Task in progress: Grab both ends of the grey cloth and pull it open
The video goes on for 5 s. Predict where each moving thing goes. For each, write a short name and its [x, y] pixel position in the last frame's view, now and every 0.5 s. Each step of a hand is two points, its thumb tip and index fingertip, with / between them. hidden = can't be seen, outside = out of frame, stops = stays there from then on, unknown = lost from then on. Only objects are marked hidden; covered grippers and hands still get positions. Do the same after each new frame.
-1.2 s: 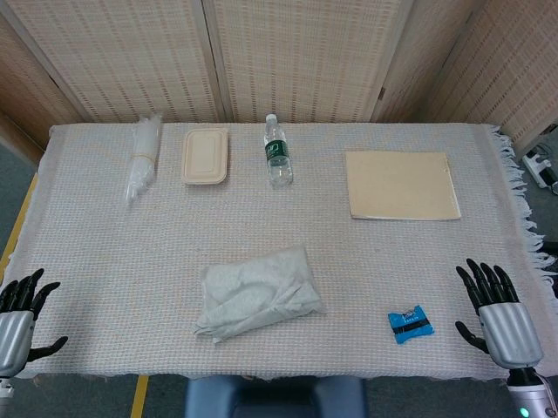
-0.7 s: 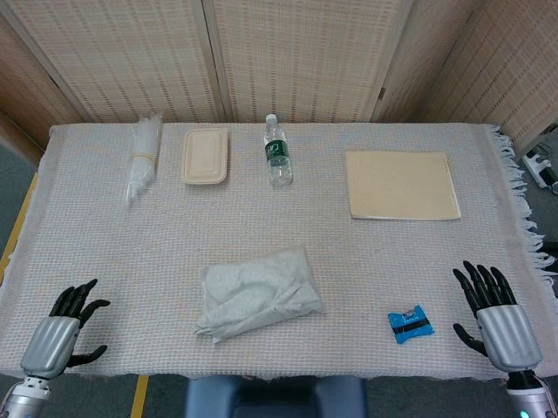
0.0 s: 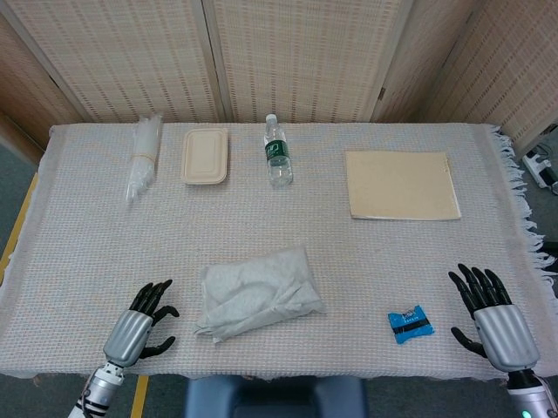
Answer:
translucent plastic bag: [260, 292] [260, 292] [260, 292] [262, 293] [263, 293] [263, 293] [261, 292] [260, 291] [259, 290] [261, 289] [278, 290]
left robot hand: [174, 338]/[179, 315] [198, 337]/[201, 318] [202, 335]/[203, 323] [207, 339]/[208, 329] [209, 342]/[211, 331] [209, 337]/[209, 327] [205, 333]/[206, 323] [204, 330]/[204, 320] [201, 329]/[202, 318] [197, 326]/[197, 316] [179, 317]/[180, 307]
right robot hand: [452, 328]/[449, 273] [453, 328]/[450, 273] [453, 328]/[451, 272] [429, 330]/[421, 283] [378, 320]/[370, 300] [348, 310]/[342, 296] [334, 312]/[327, 294] [323, 310]/[317, 295] [319, 306]/[318, 297] [322, 303]/[324, 299] [340, 293]/[341, 289]

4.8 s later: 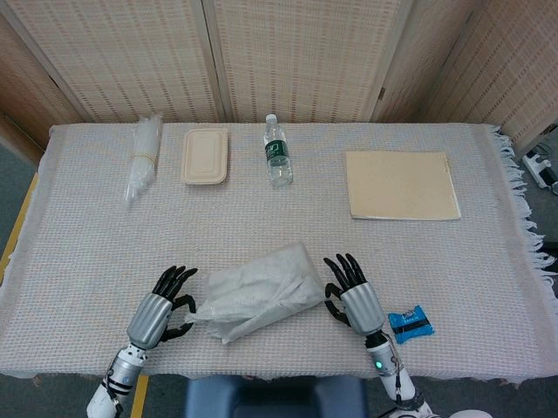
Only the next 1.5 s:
grey cloth: [259, 293] [258, 294] [237, 288] [240, 289]
translucent plastic bag: [264, 290] [302, 284] [350, 260] [362, 260]
left robot hand: [192, 323]/[193, 313] [158, 308]/[159, 298] [124, 300]/[122, 283] [126, 308]/[119, 258]
right robot hand: [326, 301]/[328, 297] [364, 282]/[366, 278] [413, 270]/[416, 260] [428, 276]/[433, 237]

